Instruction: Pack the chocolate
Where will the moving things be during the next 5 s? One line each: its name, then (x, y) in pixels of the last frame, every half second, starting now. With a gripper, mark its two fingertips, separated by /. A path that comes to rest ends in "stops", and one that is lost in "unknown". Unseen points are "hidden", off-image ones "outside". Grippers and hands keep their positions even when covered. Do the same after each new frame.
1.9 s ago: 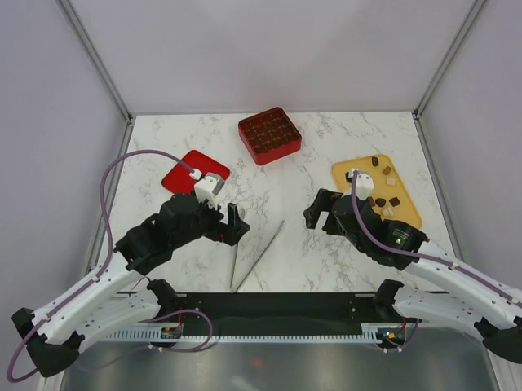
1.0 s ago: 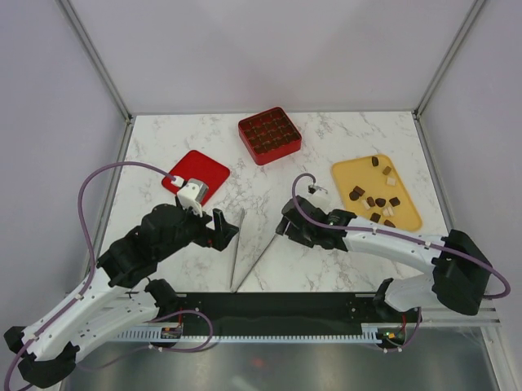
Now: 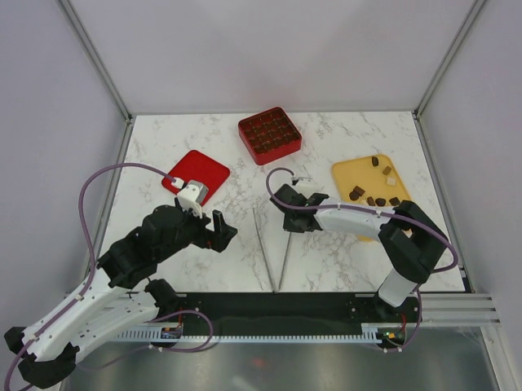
metal tongs: (275, 250) (293, 228) (291, 228) (291, 228) (291, 228) (292, 229) (294, 231) (300, 205) (330, 175) (372, 167) (376, 168)
robot's right gripper: (292, 227)/(292, 227) (304, 201)/(304, 201) (293, 196)/(313, 193) (287, 223)/(311, 215) (283, 237)/(306, 227) (281, 236)/(303, 226) (286, 236)/(303, 229) (293, 212)/(307, 207) (322, 181)/(336, 180) (365, 173)/(376, 175) (371, 171)/(381, 172)

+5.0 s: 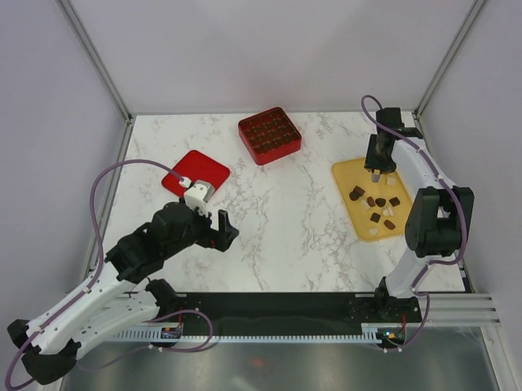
metal tongs: (376, 168) (377, 169) (378, 169) (329, 140) (304, 137) (305, 142) (305, 144) (310, 142) (374, 161) (387, 169) (388, 172)
dark oval chocolate: hidden hidden hidden (302, 112) (292, 119) hidden hidden (294, 136) stops
robot's right gripper: (371, 170)/(381, 172) (371, 171)/(379, 173) (372, 171)/(378, 172) (327, 138)/(333, 138) (302, 143)/(308, 142) (302, 149)/(308, 148) (301, 150)/(309, 149) (307, 147)/(315, 146) (368, 164)/(378, 165) (382, 174)/(392, 176) (380, 179)/(391, 183)

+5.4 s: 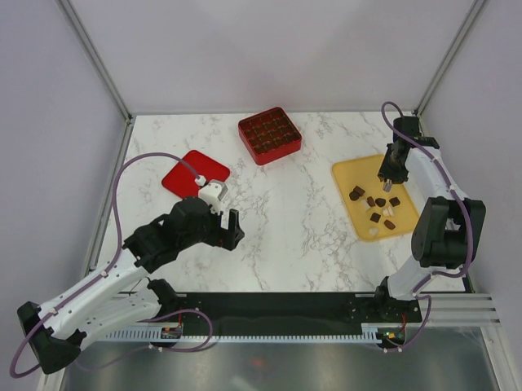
metal tongs: (389, 174) (354, 161) (305, 148) (297, 150) (296, 151) (295, 150) (295, 143) (323, 156) (353, 170) (383, 184) (387, 186)
caramel-coloured chocolate: hidden hidden (285, 134) hidden hidden hidden (281, 145) stops
robot's left gripper: (218, 224)/(243, 233) (211, 219)/(237, 227) (221, 218)/(246, 226) (219, 205)/(243, 209) (216, 205)/(240, 209) (216, 204)/(239, 209) (216, 204)/(239, 209) (216, 204)/(239, 209) (218, 205)/(241, 211) stops
robot's right gripper: (384, 180)/(389, 182) (354, 168)/(360, 169) (300, 143)/(305, 143) (292, 155)/(297, 154) (293, 154)/(299, 153) (292, 153)/(299, 152) (290, 147)/(300, 145) (314, 158)/(323, 156) (364, 197)/(374, 198) (381, 190)/(393, 194) (382, 192)/(394, 197)

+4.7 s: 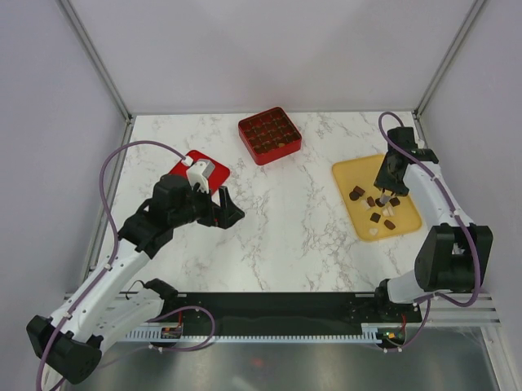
metal tongs: (388, 184) (386, 188) (382, 186) (353, 165) (296, 149) (285, 157) (283, 159) (290, 154) (316, 158) (357, 197) (360, 207)
white square chocolate: hidden hidden hidden hidden (285, 132) (275, 142) hidden hidden (272, 149) stops
robot's right gripper: (383, 189)/(395, 194) (378, 192)/(390, 197) (377, 192)/(383, 194) (346, 158)/(352, 159) (288, 154)/(293, 154) (280, 161)/(285, 161) (279, 161)/(286, 160) (278, 154)/(287, 153) (315, 165)/(325, 164) (351, 204)/(361, 204) (353, 213)/(364, 214)

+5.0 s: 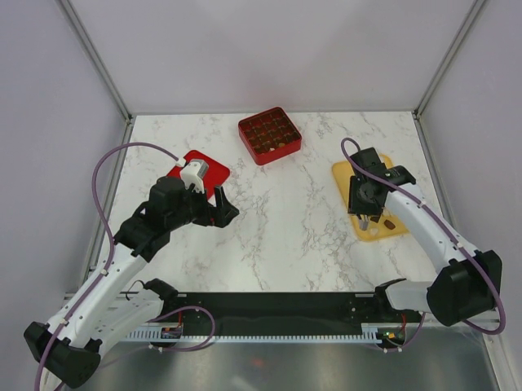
metal tongs: (360, 207) (360, 208) (356, 212) (355, 211) (350, 197) (316, 165) (274, 161) (273, 162) (274, 163) (288, 160) (324, 158)
dark rounded chocolate: hidden hidden hidden hidden hidden (307, 144) (262, 142) (260, 144) (262, 149) stops
robot's right gripper: (353, 213)/(364, 214) (353, 213)/(363, 215) (351, 213)/(362, 215) (351, 213)/(360, 214) (350, 199)/(358, 200) (307, 163)/(314, 162) (271, 164)/(278, 163) (270, 165)/(277, 164) (270, 166)/(279, 165) (269, 158)/(279, 156) (312, 155)/(324, 155)

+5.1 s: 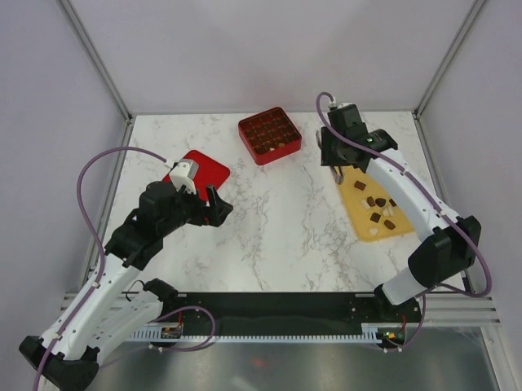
metal tongs: (329, 157) (354, 190) (364, 194) (363, 198) (362, 194) (346, 170) (310, 144) (297, 140) (295, 143) (296, 140) (300, 138)
brown square chocolate: (360, 185) hidden hidden hidden hidden hidden (301, 127) (288, 126) (288, 133) stops
robot's right gripper: (324, 160)/(336, 160) (349, 200)/(363, 201) (358, 199)/(373, 201) (355, 202)/(369, 204) (357, 201)/(367, 203) (351, 171)/(360, 172) (298, 142)/(306, 142) (293, 139)/(301, 139) (291, 145)/(301, 145) (291, 142)/(301, 142) (316, 155)/(328, 155)

